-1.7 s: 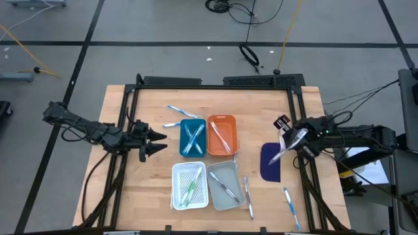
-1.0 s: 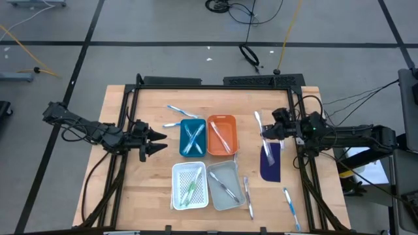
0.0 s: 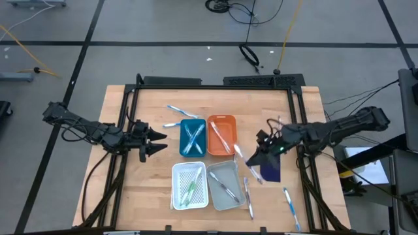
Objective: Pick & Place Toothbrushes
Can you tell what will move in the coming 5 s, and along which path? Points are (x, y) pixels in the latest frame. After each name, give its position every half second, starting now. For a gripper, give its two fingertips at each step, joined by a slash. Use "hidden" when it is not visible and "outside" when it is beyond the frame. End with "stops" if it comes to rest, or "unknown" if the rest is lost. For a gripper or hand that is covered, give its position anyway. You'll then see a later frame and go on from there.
purple and white toothbrush: (248, 163) (237, 171) (230, 177) (226, 182) (224, 184) (222, 183) (221, 183) stops
robot's right gripper: (247, 165)/(247, 164) (237, 175)/(237, 175) (229, 179)/(229, 179) (228, 184)/(228, 183) (224, 183)/(224, 183) (225, 181)/(226, 180) (222, 185)/(223, 184) (222, 187)/(223, 185) (230, 177)/(230, 177) (261, 158)/(261, 158) (281, 144)/(281, 144)

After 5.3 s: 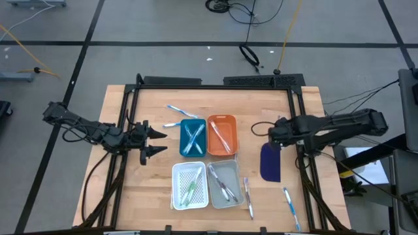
lilac and white toothbrush: (281, 133) (281, 133) (281, 133) (281, 133) (281, 133) (280, 130) (280, 124) (268, 118) (252, 115) (258, 126) (258, 139)
robot's right gripper: (286, 139)/(286, 139) (284, 137)/(288, 135) (277, 131)/(287, 130) (277, 128)/(286, 127) (278, 134)/(287, 134) (280, 135)/(284, 135) (279, 122)/(279, 122) (259, 112)/(259, 111) (249, 117)/(249, 116) (256, 130)/(256, 130) (256, 135)/(256, 135)

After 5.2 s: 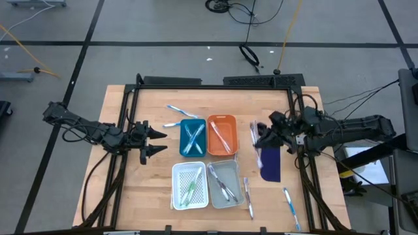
lilac and white toothbrush: (256, 145) (252, 156) (236, 171) (224, 178) (224, 180) (224, 182) (223, 182) (222, 181) stops
robot's left gripper: (167, 136)/(167, 147) (167, 136)/(167, 147) (168, 138)/(167, 150) (168, 144)/(165, 156) stops
robot's right gripper: (255, 145)/(255, 145) (251, 157)/(251, 157) (234, 172)/(234, 172) (221, 179)/(221, 178) (223, 181)/(223, 181) (222, 181)/(222, 181) (222, 183)/(223, 183) (219, 181)/(220, 181) (218, 180)/(219, 180) (218, 177)/(218, 177) (222, 178)/(222, 178)

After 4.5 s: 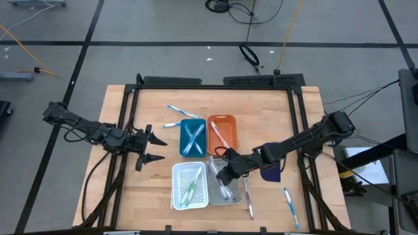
robot's right gripper: (218, 177)/(218, 177) (222, 178)/(222, 178) (221, 182)/(221, 181) (223, 181)/(223, 181) (223, 184)/(224, 184) (220, 185)/(223, 183) (219, 187)/(223, 185) (221, 183)/(224, 181) (235, 175)/(236, 174) (259, 189)/(259, 189) (264, 196)/(265, 195)

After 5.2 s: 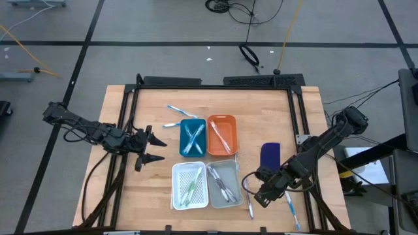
robot's right gripper: (263, 198)/(265, 195) (256, 202)/(263, 197) (253, 203)/(260, 198) (249, 200)/(257, 196) (248, 195)/(255, 191) (246, 194)/(253, 191) (246, 193)/(254, 190) (247, 193)/(255, 190) (250, 194)/(258, 192) (253, 193)/(259, 191) (254, 192)/(257, 191)

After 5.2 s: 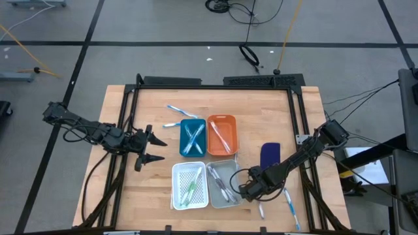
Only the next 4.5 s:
grey-purple and white toothbrush: (258, 198) (257, 193) (257, 187) (255, 173) (253, 166) (254, 174) (257, 192) (258, 200) (247, 184) (229, 173)
robot's right gripper: (256, 190)/(256, 190) (254, 187)/(254, 187) (257, 180)/(257, 180) (253, 160)/(253, 160) (248, 156)/(248, 156) (247, 161)/(247, 161) (252, 191)/(252, 191) (259, 195)/(259, 195) (244, 176)/(244, 176) (226, 166)/(226, 166)

